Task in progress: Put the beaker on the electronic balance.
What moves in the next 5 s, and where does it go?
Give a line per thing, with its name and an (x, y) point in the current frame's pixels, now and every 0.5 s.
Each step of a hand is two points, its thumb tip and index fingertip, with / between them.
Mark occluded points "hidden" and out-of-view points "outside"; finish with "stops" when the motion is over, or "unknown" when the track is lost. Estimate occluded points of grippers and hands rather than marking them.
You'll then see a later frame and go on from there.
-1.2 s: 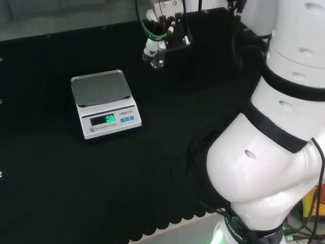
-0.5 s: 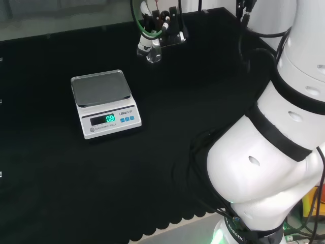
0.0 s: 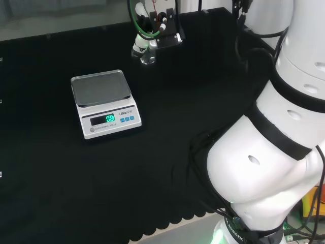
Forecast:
clear glass beaker: (148, 51) (136, 52) (117, 55) (100, 65) (96, 75) (97, 82) (101, 83) (100, 83) (98, 82) stops
robot hand: (137, 55)/(150, 49) (125, 55)/(139, 50) (107, 58)/(120, 53) (90, 67)/(104, 63) (86, 77)/(100, 72) (87, 84)/(102, 79) (90, 84)/(105, 79) (89, 84)/(104, 79) (78, 78)/(105, 75) (76, 69)/(108, 69) (79, 60)/(112, 63)

